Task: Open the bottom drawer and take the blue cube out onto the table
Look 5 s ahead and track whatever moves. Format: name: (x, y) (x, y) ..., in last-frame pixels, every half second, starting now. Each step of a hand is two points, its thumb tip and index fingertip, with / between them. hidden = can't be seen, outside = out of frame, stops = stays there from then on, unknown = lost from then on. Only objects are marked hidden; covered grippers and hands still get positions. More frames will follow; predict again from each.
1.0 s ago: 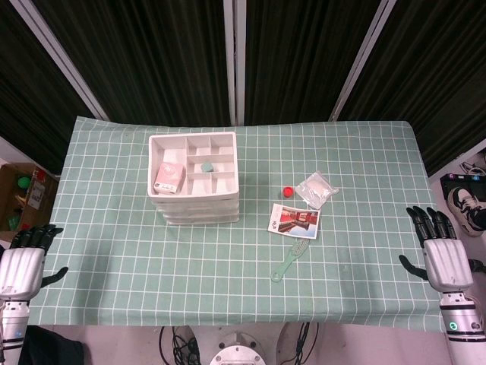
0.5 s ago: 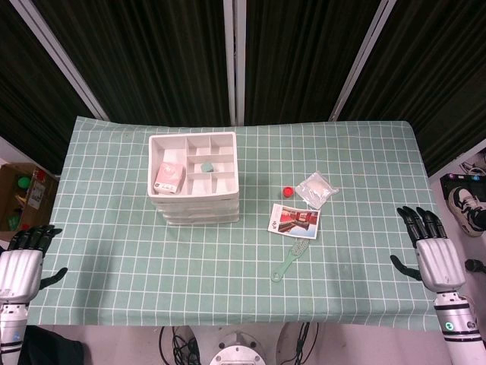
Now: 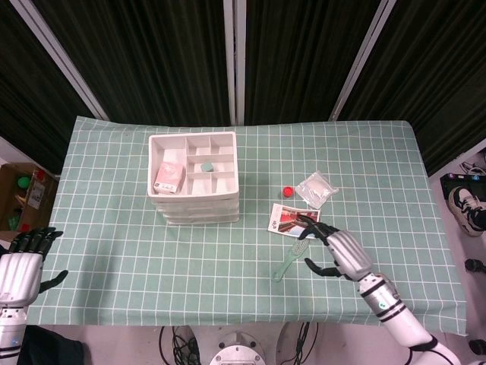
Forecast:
clear plastic drawer: (200, 206) (200, 206) (200, 206) (200, 206) (199, 205) (199, 206) (199, 206) (199, 206) (199, 206) (198, 206) (199, 217)
right robot hand: (306, 259)/(298, 217) (245, 268)/(224, 229) (216, 253)/(204, 219) (202, 246)/(191, 214) (197, 243)/(187, 214) (202, 249)/(188, 221) (209, 254)/(192, 230) (219, 243)/(201, 221) (222, 233)/(205, 211) (220, 232)/(202, 213) (222, 236)/(205, 228)

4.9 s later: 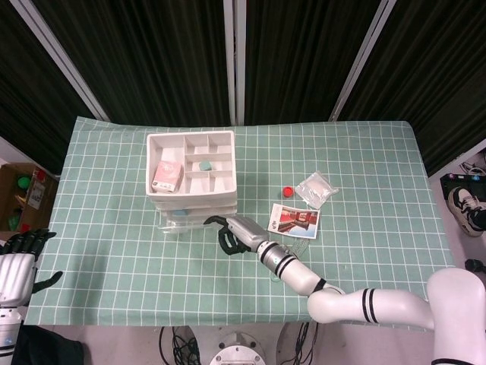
blue cube: (180, 211) (181, 228) (182, 239) (182, 240) (182, 240) (182, 240) (182, 240) hidden (202, 233) (246, 261) (250, 276)
clear plastic drawer: (198, 214) (201, 230) (203, 241) stops
left robot hand: (61, 272)/(55, 233) (62, 273)/(56, 234) (63, 273)/(57, 234) (60, 274)/(53, 234) (56, 276)/(47, 237) (54, 276)/(44, 238) (52, 277)/(42, 239) (51, 278)/(39, 240) (51, 278)/(39, 240) (53, 279)/(43, 241) (55, 279)/(45, 240)
right robot hand: (221, 233)/(204, 224) (227, 252)/(209, 243) (232, 265)/(212, 252) (234, 267)/(206, 241) (200, 254)/(178, 242) (187, 249)/(170, 244) (185, 248)/(169, 244) (187, 244)/(171, 240) (206, 239)/(189, 235) (250, 266)/(235, 260) (257, 282)/(232, 271)

